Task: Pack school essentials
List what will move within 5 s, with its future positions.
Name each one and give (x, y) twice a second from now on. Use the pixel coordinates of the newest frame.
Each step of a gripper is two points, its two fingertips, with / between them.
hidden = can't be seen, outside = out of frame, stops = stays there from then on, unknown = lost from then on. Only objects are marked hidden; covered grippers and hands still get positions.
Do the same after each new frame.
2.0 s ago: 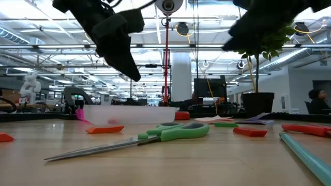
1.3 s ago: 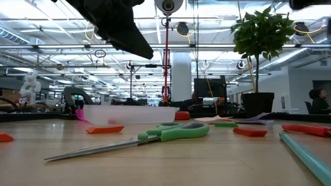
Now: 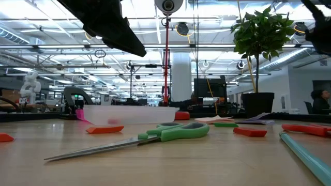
teal pen: hidden hidden hidden hidden (325, 96) (313, 87) (302, 78) (291, 70) (282, 65) (272, 63) (270, 58)
red-handled scissors: (312, 130) (312, 130) (309, 131) (306, 131) stops
robot's left gripper: (146, 52)/(144, 48) (156, 45)/(155, 40) (155, 47)/(154, 43) (159, 51)/(158, 49) (172, 63)/(173, 62) (188, 45)/(187, 43) (197, 7)/(192, 2) outside (196, 13)/(190, 2) (217, 19)/(222, 9) (224, 9)/outside
robot's right gripper: outside outside outside outside outside outside (319, 95)/(319, 96) (304, 79)/(304, 80) (283, 70)/(282, 71) (273, 72)/(273, 72) (269, 65)/(269, 66)

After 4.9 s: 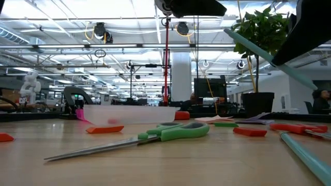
teal pen: (270, 59) (267, 55) (262, 51) (256, 45) (252, 41) (251, 43) (250, 47) (231, 56) (190, 58) (157, 54) (132, 78)
robot's left gripper: (224, 9)/outside (225, 8)/outside (228, 2)/outside (226, 14)/outside (229, 16)/(232, 4) (231, 12)/(232, 7) (230, 13)/(231, 9) (213, 29)/(213, 26) (176, 33)/(177, 32) (145, 37)/(145, 35) (122, 63)/(123, 63)
robot's right gripper: (270, 66)/(269, 67) (265, 62)/(264, 63) (261, 59)/(261, 60) (256, 51)/(255, 52) (250, 48)/(250, 49) (249, 46)/(248, 47) (247, 42)/(247, 45) (258, 13)/(252, 31) outside/(262, 16) (236, 19)/(234, 25) (209, 30)/(211, 32)

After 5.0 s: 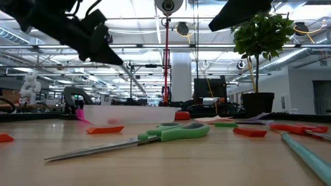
teal pen: (132, 78) (127, 87) (129, 94) (130, 102) hidden hidden hidden hidden hidden hidden hidden
teal pen: (308, 158) (308, 158) (308, 158) (308, 158) (308, 158) (308, 158) (308, 158) (308, 158) (308, 158) (308, 158) (301, 155)
robot's left gripper: (122, 63)/(123, 63) (116, 74)/(117, 73) (121, 83)/(122, 82) (120, 94)/(121, 94) (118, 96)/(122, 96) (121, 74)/(124, 72) (111, 48)/(112, 45) (108, 40)/(108, 36) (108, 38)/(108, 33) (119, 30)/(117, 25) (124, 38)/(122, 34)
robot's right gripper: (209, 30)/(211, 32) (206, 33)/(208, 36) (201, 26)/(202, 29) (200, 26)/(202, 29) (201, 26)/(202, 29) (201, 24)/(203, 29) (208, 16)/(208, 26) (250, 13)/(244, 31) (272, 16)/(264, 37) (293, 44)/(275, 60) outside/(280, 115)

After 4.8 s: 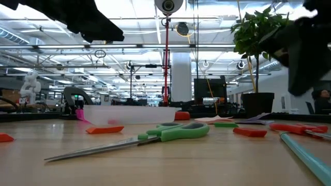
teal pen: (308, 158) (291, 150) (273, 141) (256, 133) (228, 19) (191, 18) (191, 12) (191, 8) (194, 4) (196, 3) (197, 2)
robot's left gripper: (124, 37)/(123, 33) (120, 34)/(118, 28) (122, 33)/(120, 27) (122, 34)/(120, 29) (123, 35)/(121, 32) (130, 36)/(128, 35) (132, 31)/(131, 29) (153, 19)/(152, 10) (186, 10)/outside (192, 7)/outside outside
robot's right gripper: outside/(293, 97) (303, 127)/(262, 122) (314, 166)/(290, 160) (285, 131)/(281, 131) (217, 18)/(215, 18) (183, 16)/(183, 17) (176, 5)/(176, 5) outside outside outside outside

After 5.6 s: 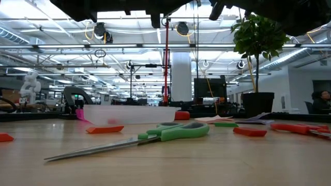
teal pen: (199, 2) (198, 2) (198, 2) (179, 3) (131, 14) (144, 50) (145, 84) (140, 90) (138, 91) hidden hidden
robot's left gripper: outside outside outside outside (131, 25)/(131, 24) (134, 65)/(135, 64) (127, 98)/(128, 98) (116, 103)/(117, 103) (112, 104)/(113, 104) (106, 109)/(108, 109) (134, 87)/(136, 86)
robot's right gripper: outside outside outside outside/(186, 3) (199, 10)/(200, 19) (207, 19)/(206, 24) (211, 31)/(209, 35) (211, 31)/(209, 35) (211, 31)/(209, 35) (211, 31)/(209, 35) (212, 34)/(210, 37)

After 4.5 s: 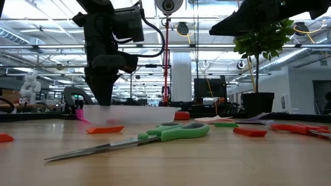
red-handled scissors: (305, 130) (305, 130) (305, 130) (305, 130) (305, 130) (305, 130) (305, 130) (300, 129) (293, 128) (291, 128) (290, 127)
robot's left gripper: (106, 109)/(108, 109) (134, 87)/(136, 86) (145, 74)/(146, 74) (141, 50)/(142, 48) (139, 33)/(139, 30) (141, 15)/(141, 9) (146, 5)/outside (160, 8)/(160, 1) (165, 18)/(166, 13) stops
robot's right gripper: (211, 31)/(209, 35) (212, 34)/(210, 37) (211, 45)/(209, 46) (211, 40)/(209, 46) (214, 61)/(214, 70) (272, 82)/(267, 94) (292, 101)/(294, 113) (302, 127)/(306, 131) (277, 124)/(276, 126) (278, 120)/(279, 126) (271, 137)/(276, 138)

